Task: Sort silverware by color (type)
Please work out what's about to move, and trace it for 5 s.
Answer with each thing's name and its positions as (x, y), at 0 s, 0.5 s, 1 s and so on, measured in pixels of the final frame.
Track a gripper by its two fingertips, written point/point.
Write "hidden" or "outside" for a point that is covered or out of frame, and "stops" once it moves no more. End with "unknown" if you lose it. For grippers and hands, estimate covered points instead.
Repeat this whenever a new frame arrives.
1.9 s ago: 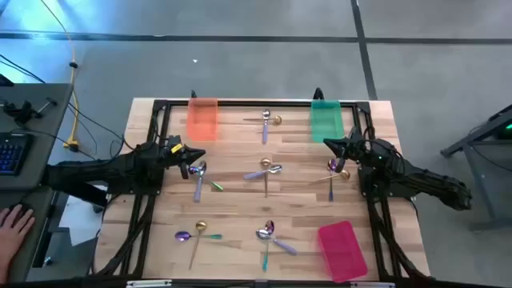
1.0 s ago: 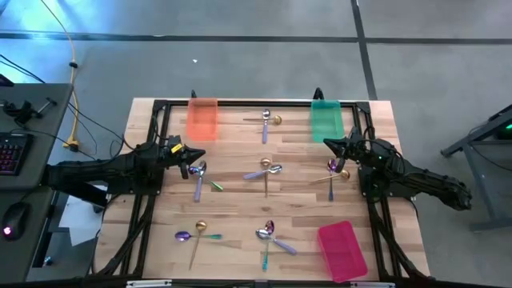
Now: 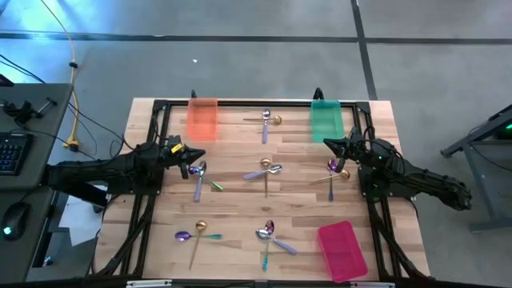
gold spoon: (265, 120) (265, 120) (265, 120) (265, 120) (265, 120) (265, 120) (265, 120) (267, 121) (267, 121) (271, 126) (264, 141)
robot's right gripper: (324, 140)/(324, 140) (324, 140)/(324, 140) (324, 136)/(324, 136) (294, 142)/(294, 142) (276, 138)/(276, 138) (272, 119)/(275, 114) (269, 119)/(271, 113) (274, 121)/(275, 118) (275, 123)/(277, 117) (277, 123)/(277, 123) (279, 137)/(279, 137)

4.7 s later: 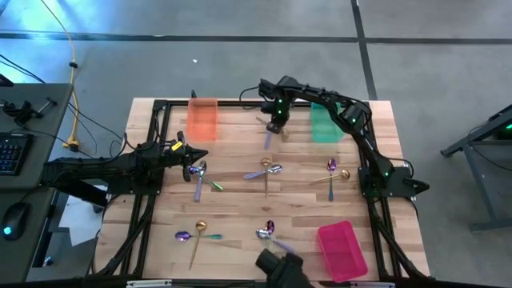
gold spoon: (274, 129) (257, 150) (244, 166) hidden hidden hidden hidden hidden hidden (338, 254) (338, 254)
robot's right gripper: (279, 130)/(279, 129) (277, 152)/(277, 152) (288, 188)/(288, 188) (332, 237)/(332, 237) (341, 255)/(341, 255) (341, 258)/(341, 258) (342, 264)/(344, 264) (339, 269)/(345, 267) (346, 264)/(346, 264) (306, 226)/(306, 226) (265, 206)/(265, 206)

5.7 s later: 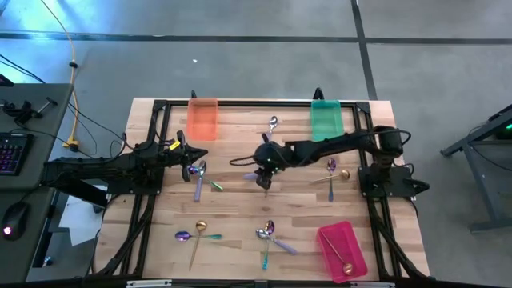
silver spoon with lavender handle: (263, 172) (261, 171) (259, 170) (267, 154) (291, 130) (315, 123) (328, 120) (325, 123) stops
robot's left gripper: (208, 152)/(208, 152) (208, 152)/(208, 152) (208, 152)/(208, 152) (208, 153)/(208, 153) (208, 154)/(208, 154) (208, 153)/(208, 153) (208, 151)/(208, 151) (208, 153)/(208, 153) (209, 154)/(209, 154) (212, 166)/(212, 166) (210, 182)/(210, 182)
robot's right gripper: (255, 172)/(257, 165) (257, 178)/(258, 172) (260, 175)/(260, 174) (253, 159)/(253, 159) (303, 120)/(304, 120) (325, 117)/(326, 117) (326, 120)/(327, 120) (321, 123)/(325, 120) (302, 123)/(303, 123) (293, 139)/(293, 138) (292, 148)/(292, 148)

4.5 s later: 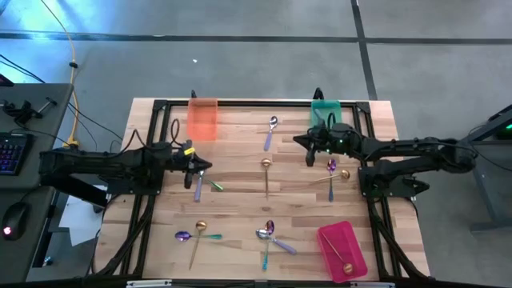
iridescent spoon: (206, 178) (206, 178) (206, 178) (206, 178) (206, 177) (209, 142) (202, 114) (202, 118) (203, 121) stops
robot's left gripper: (212, 166)/(212, 166) (210, 182)/(210, 182) (210, 181)/(210, 185) (205, 175)/(203, 181) (206, 176)/(206, 176) (209, 140)/(209, 140) (202, 114)/(202, 114) (201, 121)/(201, 121) (200, 119)/(202, 120) (215, 123)/(215, 123) (223, 161)/(223, 161)
robot's right gripper: (293, 139)/(293, 138) (292, 148)/(292, 148) stops

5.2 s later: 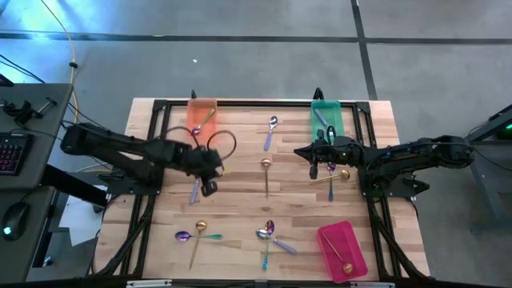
iridescent spoon: (198, 236) (198, 236) (198, 236) (198, 236) (198, 236) (198, 236) (197, 237) (196, 234) (200, 192) (202, 134) (198, 114)
gold spoon: (197, 242) (197, 242) (197, 242) (197, 242) (197, 242) (197, 242) (197, 242) (196, 242) (195, 236) (194, 231) (194, 231)
robot's left gripper: (218, 175)/(218, 175) (207, 195)/(207, 195) (208, 197)/(210, 199) (219, 212)/(220, 217) (215, 236)/(214, 241) (210, 236)/(210, 243) (207, 236)/(206, 245) (206, 235)/(206, 236) (215, 195)/(215, 196) (208, 128)/(209, 129) (202, 107)/(203, 107)

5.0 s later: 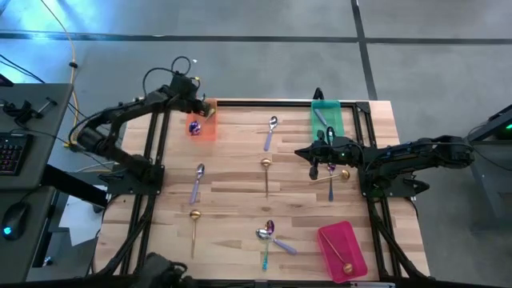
iridescent spoon: (198, 114) (202, 120) stops
gold spoon: (332, 177) (332, 177) (332, 177) (332, 177) (331, 178) (329, 181) (328, 184) (329, 199) (333, 222) (337, 245) (339, 253)
iridescent spoon: (331, 178) (331, 178) (331, 178) (331, 178) (333, 179) (337, 179) (340, 180) stops
robot's left gripper: (202, 107)/(203, 107) (204, 111)/(207, 112) (219, 112)/(219, 113) (228, 133)/(228, 133) (227, 134)/(227, 134) (228, 135)/(228, 135) stops
robot's right gripper: (294, 153)/(294, 153) (294, 152)/(294, 152) (295, 150)/(295, 150) (318, 165)/(319, 161) (322, 182)/(324, 176) (325, 182)/(326, 180) (324, 180)/(324, 180) (321, 201)/(321, 201) (334, 243)/(334, 243) (336, 247)/(336, 247) (337, 246)/(337, 246)

